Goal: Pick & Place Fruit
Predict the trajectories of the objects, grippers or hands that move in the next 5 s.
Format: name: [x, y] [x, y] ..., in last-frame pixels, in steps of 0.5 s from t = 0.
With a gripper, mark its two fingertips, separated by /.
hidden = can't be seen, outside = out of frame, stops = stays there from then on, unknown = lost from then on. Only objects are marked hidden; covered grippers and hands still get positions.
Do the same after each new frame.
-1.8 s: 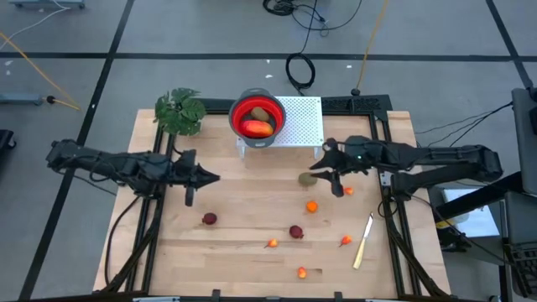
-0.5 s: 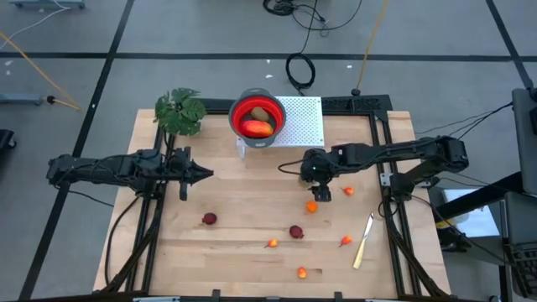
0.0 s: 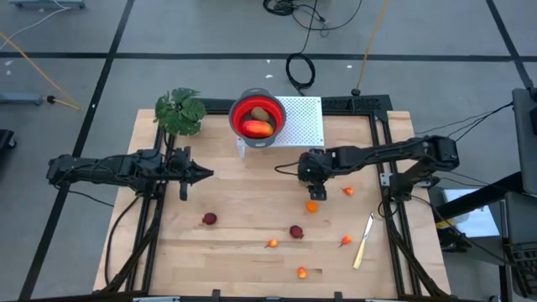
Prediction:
brown kiwi: [308, 179] [308, 179] hidden hidden hidden [292, 188] [283, 182] [281, 179] [281, 179] [281, 178] [279, 173]
robot's right gripper: [307, 187]/[307, 171] [306, 186]/[307, 171] [310, 189]/[311, 174] [305, 186]/[306, 174] [304, 185]/[305, 175] [291, 192]/[291, 184] [279, 181]/[277, 177] [278, 175]/[278, 178] [278, 173]/[278, 179] [278, 173]/[278, 179] [277, 169]/[276, 169]

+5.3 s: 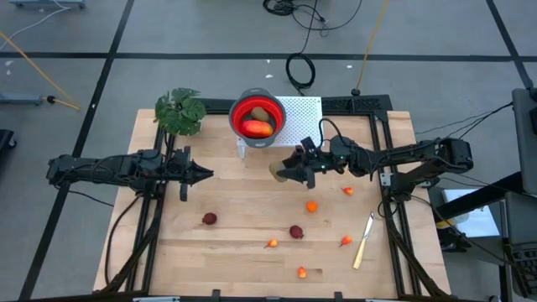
brown kiwi: [279, 171] [279, 170] [279, 166] [279, 162] [278, 157] [276, 137] [281, 111] [281, 106] [279, 108] [279, 107] [271, 109]
robot's right gripper: [277, 172]/[275, 166] [277, 175]/[275, 163] [277, 174]/[275, 161] [276, 169]/[275, 156] [275, 167]/[274, 154] [272, 145]/[272, 132] [279, 112]/[282, 99] [277, 111]/[280, 98] [275, 114]/[278, 101] [275, 113]/[278, 100] [266, 116]/[269, 104]

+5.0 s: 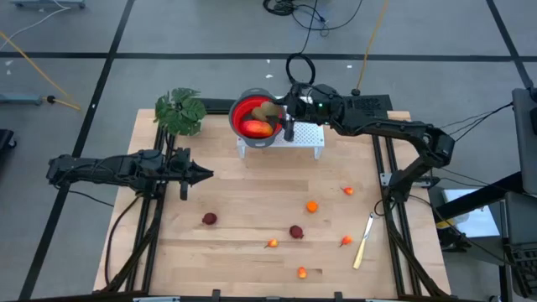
brown kiwi: [271, 109] [268, 112] [266, 115] [265, 117] [262, 126] [258, 138] [257, 139] [255, 141] stops
robot's left gripper: [214, 174]/[214, 175] [214, 174]/[214, 175] [214, 174]/[214, 175] [214, 174]/[214, 175] [214, 168]/[214, 170] [205, 141]/[205, 142] [207, 138]/[207, 138] [227, 132]/[230, 137] [245, 133]/[254, 141] [250, 136]/[260, 145] [252, 139]/[260, 146]
robot's right gripper: [266, 116]/[269, 104] [264, 118]/[266, 108] [265, 123]/[268, 113] [263, 123]/[265, 112] [260, 131]/[261, 121] [257, 145]/[256, 133] [257, 148]/[255, 136] [254, 143]/[254, 130] [254, 142]/[255, 129] [253, 147]/[253, 134] [252, 151]/[252, 138]

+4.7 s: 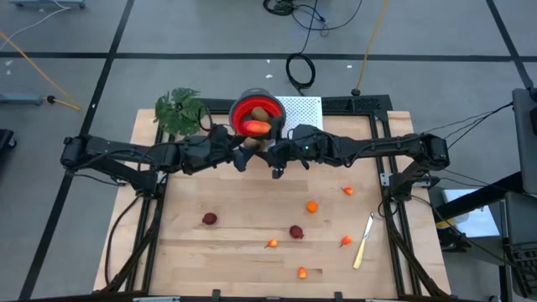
brown kiwi: [253, 143] [253, 140] [253, 137] [252, 132] [250, 124] [248, 117] [251, 112] [255, 107] [255, 105] [252, 108] [251, 110]
robot's left gripper: [250, 136]/[260, 145] [253, 140]/[259, 145] [253, 138]/[258, 143] [249, 123]/[255, 127] [246, 114]/[253, 119] [246, 111]/[252, 116] [248, 108]/[256, 112] [256, 102]/[265, 107] [254, 101]/[263, 106] [251, 105]/[260, 110] [249, 106]/[258, 111]
robot's right gripper: [253, 150]/[252, 137] [252, 151]/[252, 138] [253, 150]/[254, 132] [259, 147]/[264, 129] [271, 142]/[276, 130] [281, 140]/[282, 137] [292, 151]/[292, 150] [312, 156]/[312, 156] [331, 153]/[331, 153] [344, 156]/[344, 156] [348, 158]/[348, 158]

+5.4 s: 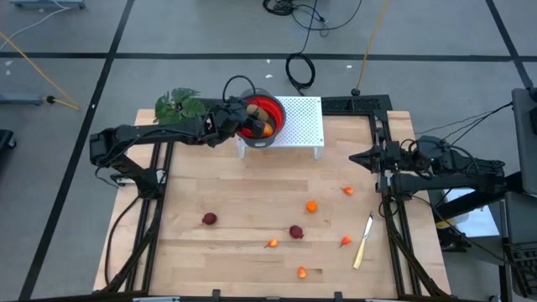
robot's left gripper: [249, 108]/[258, 113] [248, 110]/[258, 116] [247, 107]/[260, 115] [251, 101]/[264, 110] [261, 126]/[270, 134] [268, 153]/[273, 158] [250, 185]/[254, 188] [229, 192]/[237, 195] [216, 202]/[229, 206] [203, 209]/[219, 214] [199, 212]/[215, 216]
robot's right gripper: [348, 158]/[348, 158] [348, 158]/[348, 158] [348, 158]/[348, 158] [348, 158]/[348, 158] [351, 159]/[351, 159] [355, 161]/[355, 161] [348, 167]/[348, 167] [356, 169]/[356, 169] [354, 171]/[354, 171] [345, 175]/[345, 175] [345, 175]/[345, 175]

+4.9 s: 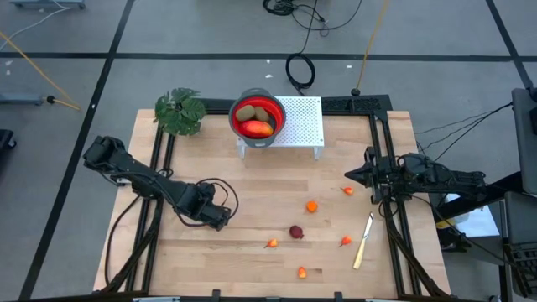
dark red pomegranate: [210, 219] hidden hidden hidden hidden hidden hidden hidden [259, 192] [247, 214] [249, 206]
robot's left gripper: [199, 211]/[215, 216] [199, 212]/[216, 217] [200, 215]/[217, 223] [199, 215]/[216, 224] [201, 216]/[214, 223] [204, 217]/[213, 221] [231, 202]/[239, 208] [261, 188]/[264, 200] [265, 182]/[266, 199] [254, 206]/[250, 225] [257, 198]/[253, 217]

